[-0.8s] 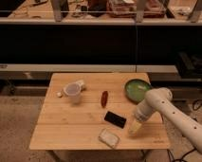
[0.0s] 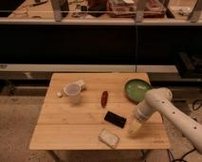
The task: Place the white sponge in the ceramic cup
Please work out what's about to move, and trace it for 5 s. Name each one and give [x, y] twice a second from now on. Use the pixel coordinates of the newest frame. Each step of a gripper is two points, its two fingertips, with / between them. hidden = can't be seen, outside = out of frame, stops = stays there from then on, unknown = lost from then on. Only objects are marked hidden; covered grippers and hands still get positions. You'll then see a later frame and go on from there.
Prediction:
white sponge: [109, 139] [109, 139] [109, 139] [109, 139] [109, 139] [109, 139] [109, 139] [109, 139] [109, 139] [107, 137] [106, 126]
robot's right gripper: [134, 114]/[131, 132] [134, 114]/[131, 132] [134, 113]/[131, 131] [135, 111]/[132, 131] [128, 123]/[126, 145] [126, 123]/[124, 146] [108, 125]/[106, 149] [108, 130]/[106, 154] [112, 128]/[109, 151] [111, 131]/[109, 144] [107, 126]/[106, 128]

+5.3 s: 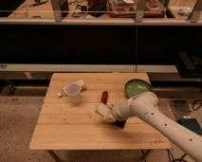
white sponge: [105, 112] [98, 93] [92, 86] [86, 82] [81, 80] [77, 79] [75, 77] [75, 76] [75, 76] [74, 77] [73, 79]
robot's right gripper: [107, 114]/[107, 116] [101, 96]/[100, 97] [86, 84]/[85, 85] [84, 83]/[83, 85] [84, 83]/[83, 85] [78, 83]/[77, 84] [76, 79]/[76, 81] [78, 79]/[77, 81] [77, 80]/[77, 81] [76, 80]/[76, 83] [77, 76]/[74, 89]

